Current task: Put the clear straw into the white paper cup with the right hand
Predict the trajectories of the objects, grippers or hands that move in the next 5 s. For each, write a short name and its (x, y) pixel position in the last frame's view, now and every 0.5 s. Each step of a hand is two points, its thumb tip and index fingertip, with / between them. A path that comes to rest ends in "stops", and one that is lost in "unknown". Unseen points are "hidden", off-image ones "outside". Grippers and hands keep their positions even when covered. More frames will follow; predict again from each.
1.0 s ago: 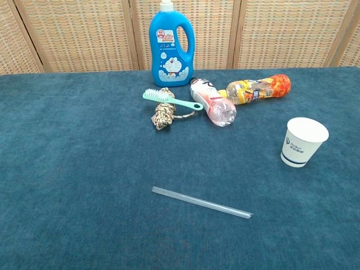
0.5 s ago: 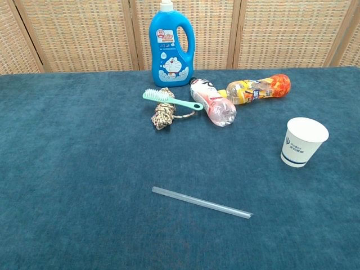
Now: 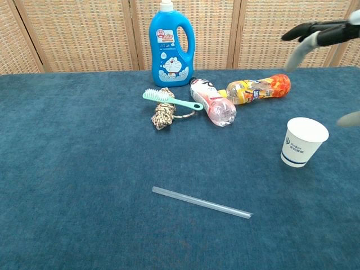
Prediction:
clear straw: (202, 202) (202, 202) (202, 202) (202, 202) (203, 200) (203, 197) (203, 196) (203, 196) (203, 196) (199, 194) (190, 188)
right robot hand: (339, 123)/(287, 70) (256, 166)/(220, 133) (228, 201)/(200, 173) (227, 215)/(203, 190) (236, 216)/(212, 191) (240, 208)/(216, 183) (225, 199)/(205, 178) (199, 196)/(188, 179) (191, 202)/(184, 187) (189, 200)/(184, 188) (181, 195)/(178, 185)

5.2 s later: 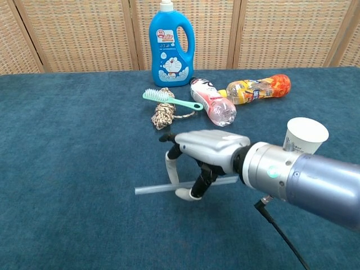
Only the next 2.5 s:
clear straw: (186, 185) (208, 79) (275, 56) (294, 89) (291, 100) (290, 117)
right robot hand: (177, 192)/(175, 184) (200, 80)/(200, 73) (267, 50)/(269, 43) (286, 81)/(285, 76) (283, 94)/(283, 89) (280, 109)/(281, 101)

